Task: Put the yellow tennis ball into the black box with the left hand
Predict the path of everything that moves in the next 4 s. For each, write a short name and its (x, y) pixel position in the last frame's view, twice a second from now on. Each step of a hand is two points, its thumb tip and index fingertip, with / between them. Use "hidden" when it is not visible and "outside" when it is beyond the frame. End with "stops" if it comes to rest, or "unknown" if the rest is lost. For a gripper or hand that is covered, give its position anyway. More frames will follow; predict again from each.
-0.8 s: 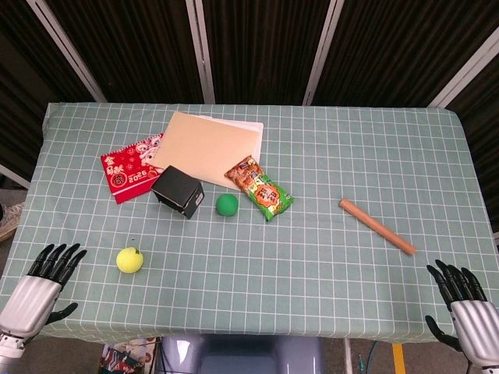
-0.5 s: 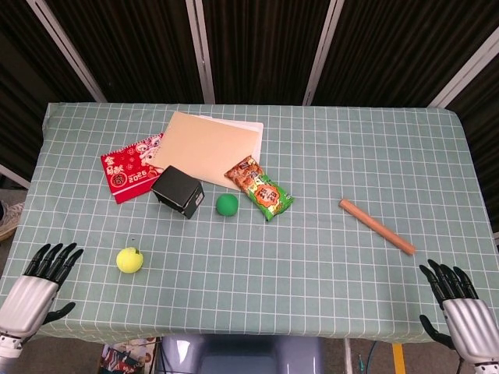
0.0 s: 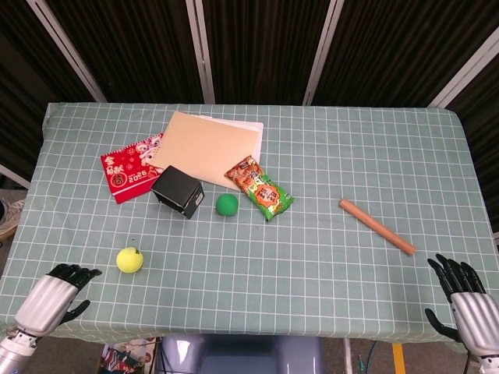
yellow tennis ball: (129, 260) (129, 260) (130, 260) (133, 256) (147, 243) (162, 231) (172, 218) (176, 205) hidden
left robot hand: (89, 302)/(101, 273) (91, 304)/(100, 286) (99, 302)/(106, 291) (122, 288)/(130, 277) (131, 273)/(139, 263) (147, 262)/(155, 252) (160, 251)/(169, 237) (163, 241)/(175, 223) (164, 238)/(180, 212)
right robot hand: (427, 309)/(428, 259) (431, 303)/(434, 254) (436, 298)/(441, 250) (444, 295)/(450, 247) (447, 294)/(455, 245) (453, 293)/(462, 245) (456, 292)/(467, 244) stops

